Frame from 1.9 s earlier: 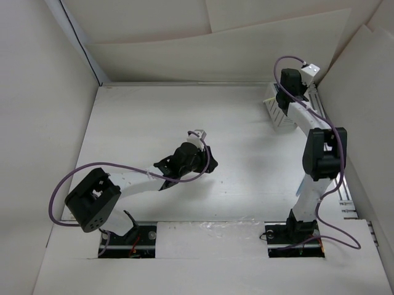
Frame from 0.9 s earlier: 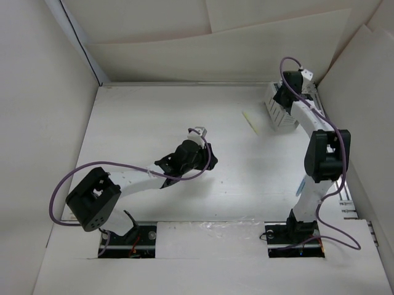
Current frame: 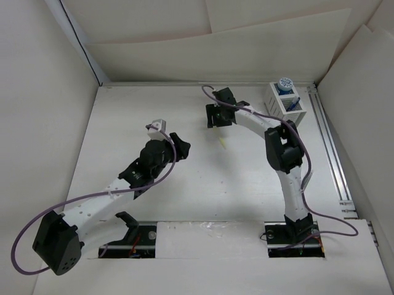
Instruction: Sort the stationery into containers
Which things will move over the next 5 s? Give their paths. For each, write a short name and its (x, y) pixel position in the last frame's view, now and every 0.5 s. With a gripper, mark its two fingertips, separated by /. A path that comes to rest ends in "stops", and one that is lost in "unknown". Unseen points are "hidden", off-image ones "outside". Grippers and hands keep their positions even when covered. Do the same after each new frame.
yellow highlighter: (220, 138) (214, 141) (222, 134) hidden hidden hidden hidden (292, 103) stops
left gripper: (190, 145)/(186, 157) (188, 147)/(183, 160) (195, 152)/(189, 163) (206, 159)/(200, 167) (207, 160)/(201, 168) (208, 160)/(202, 168) (236, 164)/(235, 176) (284, 176)/(274, 198) (298, 170)/(296, 196) (306, 170)/(307, 196) (309, 175)/(306, 193)
right gripper: (209, 127)/(221, 126) (209, 131)/(216, 131) (231, 119)/(237, 120) (296, 94)/(300, 97) (289, 101)/(293, 103) (280, 109)/(286, 112) (282, 89)/(300, 102) (306, 89)/(317, 98) (321, 94)/(334, 105) (322, 98)/(336, 107) (323, 100)/(337, 110)

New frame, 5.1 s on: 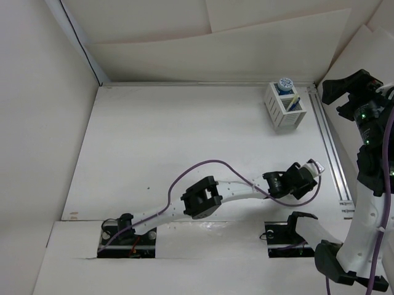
left gripper: (310, 176)/(305, 192) (297, 179)/(296, 187) (256, 162)/(253, 170) (238, 154)/(235, 161) (235, 157)/(232, 165) (223, 160)/(221, 171) (218, 159)/(217, 172) (218, 161)/(216, 173) (221, 165)/(216, 175) stops
right gripper: (323, 101)/(337, 111) (320, 107)/(334, 117) (288, 121)/(301, 129) (249, 139)/(258, 144) (235, 143)/(243, 146) (236, 144)/(243, 146) (236, 143)/(242, 146) (253, 130)/(259, 133) (296, 96)/(301, 99) (287, 101)/(291, 103) (274, 103)/(279, 107)

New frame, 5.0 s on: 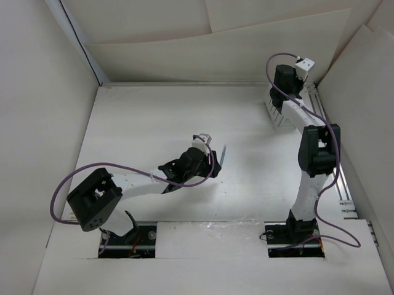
light blue pen: (222, 157) (222, 157) (222, 157) (222, 157) (220, 157) (219, 157) (220, 154) (227, 145) (251, 130) (277, 120) (299, 109)
left gripper: (221, 166)/(216, 176) (212, 159)/(206, 169) (201, 154)/(196, 165) (200, 154)/(195, 167) (198, 154)/(193, 166) stops
right gripper: (273, 103)/(279, 107) (267, 107)/(273, 115) (223, 136)/(234, 138) (219, 149)/(229, 150) (216, 152)/(225, 153) (216, 153)/(222, 154) (217, 150)/(223, 151) (225, 137)/(230, 140) (251, 119)/(255, 125) (278, 110)/(282, 116) (301, 99)/(304, 106)

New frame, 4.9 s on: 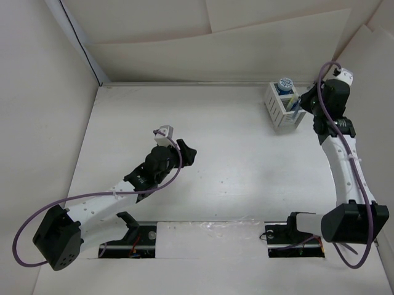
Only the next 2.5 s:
light blue pen: (297, 109) (309, 105) hidden hidden hidden hidden
left gripper: (197, 151)/(192, 164) (200, 152)/(194, 165) (206, 156)/(198, 169) (208, 158)/(200, 171) (209, 158)/(201, 171) (203, 153)/(195, 167)
right gripper: (299, 100)/(302, 106) (310, 97)/(314, 103) (294, 103)/(298, 106) (284, 108)/(290, 112) (277, 114)/(284, 117) (276, 93)/(294, 105)

